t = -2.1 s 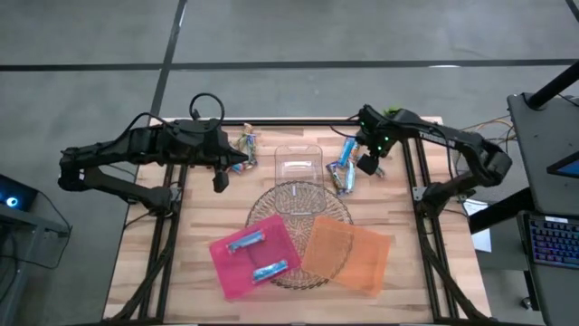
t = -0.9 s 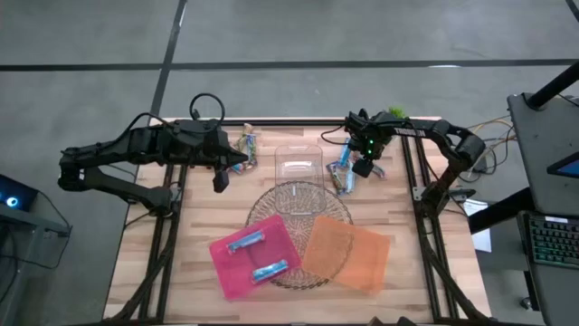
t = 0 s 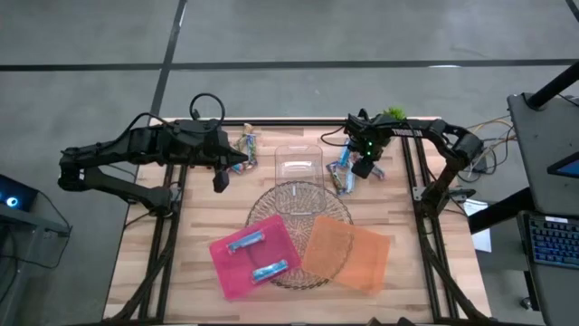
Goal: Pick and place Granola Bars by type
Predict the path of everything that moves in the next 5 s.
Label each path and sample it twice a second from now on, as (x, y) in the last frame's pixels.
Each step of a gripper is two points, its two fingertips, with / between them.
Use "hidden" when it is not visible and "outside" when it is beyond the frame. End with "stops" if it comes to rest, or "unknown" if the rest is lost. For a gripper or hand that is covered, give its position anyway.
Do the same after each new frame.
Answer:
blue granola bar: (369, 165) (372, 166) (370, 159) hidden hidden hidden (276, 235) (272, 239) (272, 239) (270, 242) (266, 249)
robot's right gripper: (366, 169)/(368, 164) (369, 169)/(370, 167) (366, 160)/(367, 158) (351, 170)/(352, 168) (313, 206)/(313, 204) (282, 227)/(283, 225) (269, 242)/(270, 240) stops

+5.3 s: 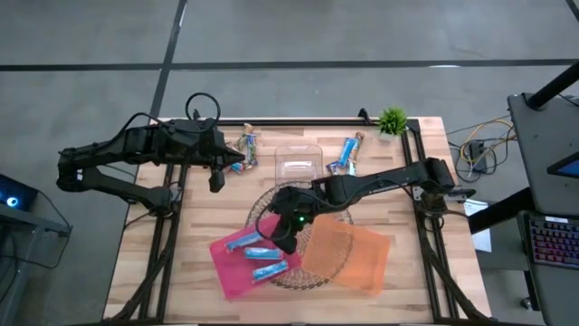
robot's left gripper: (245, 157)/(245, 157) (245, 157)/(245, 157) (245, 157)/(245, 157) (245, 157)/(245, 157) (232, 132)/(234, 136) (223, 135)/(229, 147) (215, 130)/(222, 139) (211, 137)/(220, 143) (207, 160)/(210, 170) (210, 163)/(212, 173) (215, 165)/(215, 175)
robot's right gripper: (273, 236)/(273, 235) (296, 214)/(296, 214) (342, 166)/(342, 166) (381, 148)/(381, 148) (387, 142)/(387, 142) (384, 143)/(384, 143) (378, 146)/(378, 146) stops

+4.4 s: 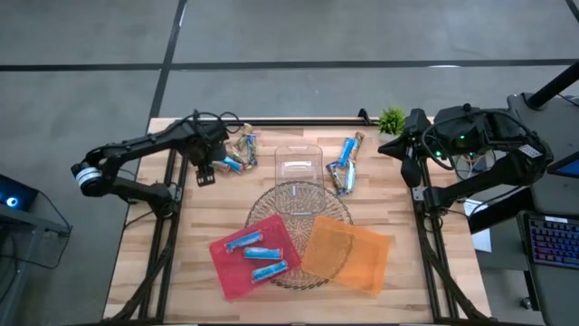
robot's left gripper: (207, 164)/(209, 174) (215, 164)/(215, 174) (217, 162)/(218, 172) (219, 163)/(219, 173) (222, 162)/(221, 170) (221, 163)/(221, 168) (221, 159)/(221, 164) (222, 161)/(223, 166) (228, 167)/(228, 172) stops

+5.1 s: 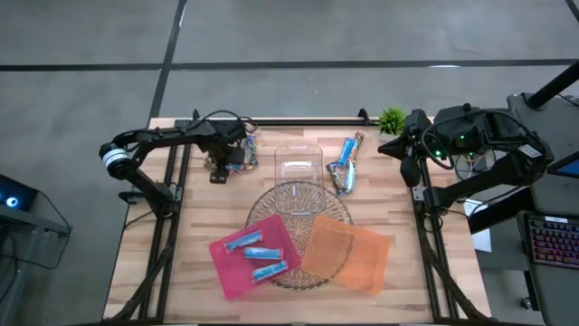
brown and green granola bar: (218, 166) (217, 167) (217, 168) (217, 167) (217, 166) (218, 166) (225, 178) (240, 208) (244, 248) (246, 260) (248, 267)
robot's left gripper: (228, 163)/(226, 175) (226, 165)/(224, 177) (224, 169)/(223, 176) (224, 173)/(223, 176) (223, 173)/(222, 176) (226, 170)/(226, 173) (234, 179)/(234, 182) (254, 210)/(255, 214) (264, 256)/(264, 259) (262, 263)/(263, 266) (255, 262)/(256, 266)

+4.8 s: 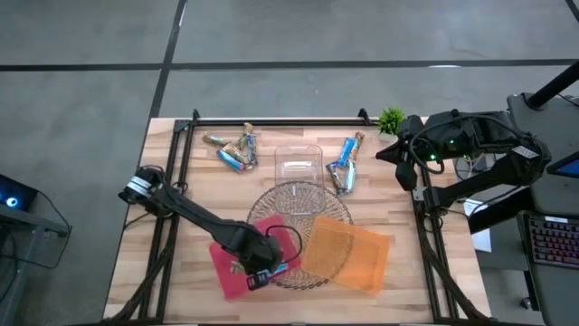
robot's left gripper: (257, 264)/(257, 267) (255, 259)/(257, 268) (253, 255)/(256, 266) (257, 229)/(257, 229) (258, 179)/(258, 179) (249, 155)/(249, 155) stops
robot's right gripper: (377, 156)/(377, 156) (376, 157)/(376, 157) (376, 157)/(376, 157) (369, 159)/(369, 159) (365, 159)/(366, 159) (360, 152)/(360, 152) (356, 143)/(356, 143) (358, 159)/(358, 159) (353, 171)/(359, 170) (344, 168)/(357, 168) (339, 168)/(351, 170)

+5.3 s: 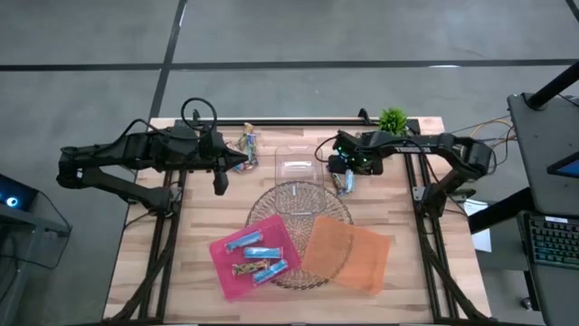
light blue and silver granola bar: (349, 177) (349, 177) (351, 177) (352, 177) hidden hidden hidden (309, 155) (306, 158) (302, 163) (299, 164)
robot's right gripper: (341, 173)/(353, 174) (342, 176)/(355, 175) (347, 178)/(356, 178) (349, 178)/(354, 178) (349, 176)/(352, 176) (344, 169)/(347, 170) (322, 154)/(324, 155) (308, 154)/(310, 152) (300, 161)/(301, 159) (303, 163)/(304, 158) (305, 165)/(306, 156)

